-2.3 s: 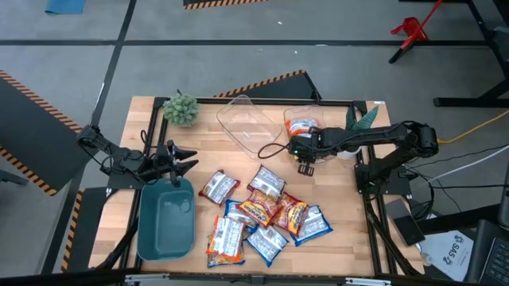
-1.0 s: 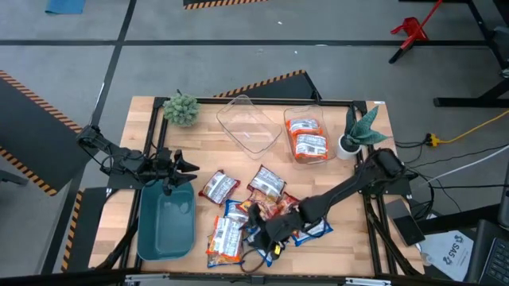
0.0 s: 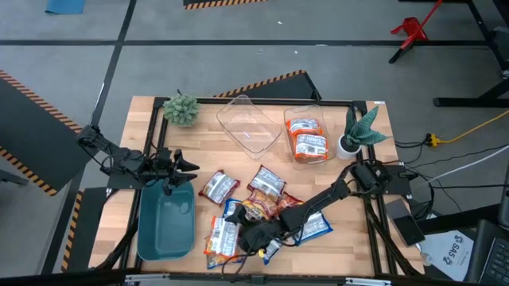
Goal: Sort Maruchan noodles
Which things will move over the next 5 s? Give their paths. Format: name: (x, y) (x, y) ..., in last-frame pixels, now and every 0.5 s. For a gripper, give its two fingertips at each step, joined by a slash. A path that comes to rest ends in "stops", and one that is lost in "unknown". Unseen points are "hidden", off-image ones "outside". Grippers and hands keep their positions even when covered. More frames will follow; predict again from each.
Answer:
orange noodle packet: (224, 238) (222, 237) (221, 234) (227, 214) (254, 171) (286, 142) (302, 126) (307, 120) (308, 116) (305, 116) (305, 119)
robot's right gripper: (235, 233)/(226, 219) (232, 230)/(224, 219) (228, 227)/(227, 225) (228, 213)/(228, 213) (258, 170)/(258, 170) (292, 133)/(292, 133) (308, 120)/(308, 120) (305, 116)/(305, 116) (303, 113)/(303, 113) (301, 106)/(301, 106) (302, 114)/(302, 114)

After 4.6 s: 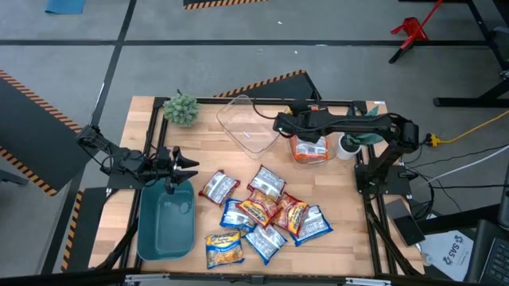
dark red noodle packet with white label: (266, 184) (266, 184) (266, 184) (266, 184) (266, 184) (265, 184) (265, 184) (261, 187) (259, 187) (255, 167) (251, 137)
red and yellow noodle packet: (259, 208) (259, 208) (259, 208) (259, 208) (259, 208) (258, 209) (258, 209) (253, 211) (249, 214) (249, 212) (251, 210)
robot's right gripper: (301, 107)/(301, 107) (303, 116)/(303, 116) (316, 125)/(318, 124) (309, 134)/(315, 129) (282, 169)/(287, 162) (275, 187)/(287, 180) (269, 189)/(280, 182) (266, 191)/(272, 187) (266, 188)/(266, 188) (262, 176)/(262, 175) (260, 130)/(260, 130)

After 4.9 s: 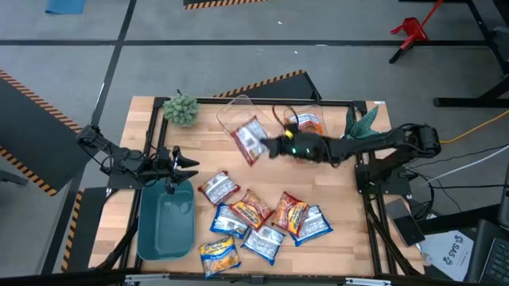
dark red noodle packet with white label: (251, 141) (252, 123) (255, 133) (257, 137) stops
robot's right gripper: (261, 139)/(261, 139) (261, 121)/(261, 121) (262, 129)/(262, 129) (263, 134)/(265, 133) (261, 130)/(265, 128) (285, 168)/(289, 162) (307, 201)/(316, 192) (298, 202)/(311, 193) (289, 207)/(302, 201) (288, 215)/(299, 209) (286, 220)/(297, 214)

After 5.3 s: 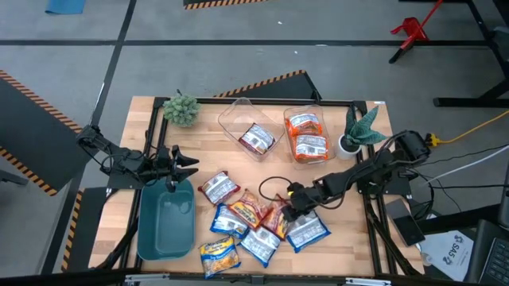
red and yellow noodle packet: (278, 217) (273, 215) (260, 197) (247, 180) (245, 128) (242, 112) (241, 118) (241, 121) (241, 123) (242, 125) (244, 127)
red and yellow noodle packet: (249, 209) (244, 205) (239, 201) (234, 197) stops
dark red noodle packet with white label: (219, 188) (218, 188) (213, 186) (208, 184) stops
robot's right gripper: (283, 216)/(291, 212) (283, 210)/(284, 209) (274, 206)/(274, 206) (258, 176)/(258, 176) (257, 117)/(257, 117) (252, 112)/(252, 112) (249, 120)/(249, 120) (249, 119)/(251, 119) (245, 116)/(251, 115) (257, 127)/(258, 126) (258, 136)/(258, 136)

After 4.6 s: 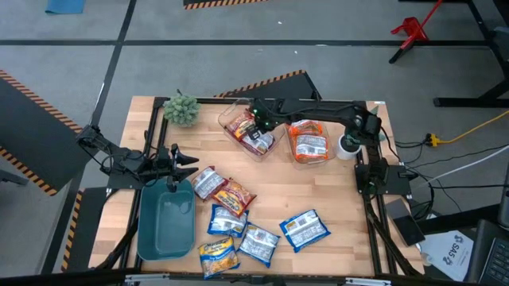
dark red noodle packet with white label: (258, 141) (260, 142) (262, 144) (265, 146) (268, 147) (272, 149) stops
red and yellow noodle packet: (243, 126) (245, 127) (247, 129) (249, 130) (251, 132) stops
red and yellow noodle packet: (234, 197) (234, 197) (234, 197) (234, 197) (234, 197) (234, 197) (234, 197) (234, 197) (233, 196) (230, 193) (227, 189)
clear plastic container: (251, 129) (254, 130) (257, 130) (259, 132) (261, 135) stops
robot's right gripper: (258, 129)/(258, 129) (259, 138)/(259, 138) (266, 143)/(266, 143) (262, 139)/(262, 139) (261, 143)/(261, 143) (261, 138)/(261, 138) (247, 191)/(247, 190) (250, 221)/(245, 206) (243, 206)/(239, 188) (235, 200)/(234, 194) (236, 195)/(236, 191)

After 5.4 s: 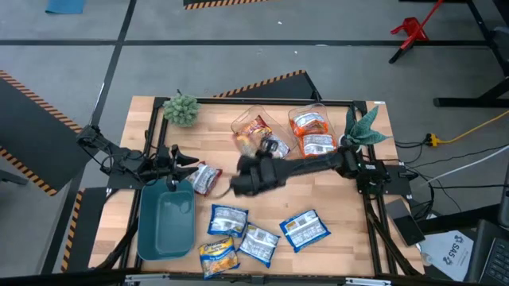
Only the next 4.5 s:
red and yellow noodle packet: (247, 146) (254, 138) (264, 139) (267, 144) (268, 150) (269, 155) stops
robot's left gripper: (199, 161)/(198, 168) (199, 161)/(198, 168) (199, 160)/(198, 168) (198, 159)/(198, 166) (198, 157)/(198, 164) (198, 157)/(198, 164) (198, 157)/(198, 164) (198, 157)/(198, 164) (198, 156)/(198, 164) (194, 150)/(196, 155)
robot's right gripper: (258, 156)/(259, 153) (265, 140)/(265, 137) (280, 139)/(280, 136) (280, 146)/(280, 143) (279, 152)/(278, 145) (281, 158)/(279, 145) (265, 142)/(266, 135) (281, 157)/(281, 150) (251, 161)/(252, 155) (227, 172)/(230, 160)

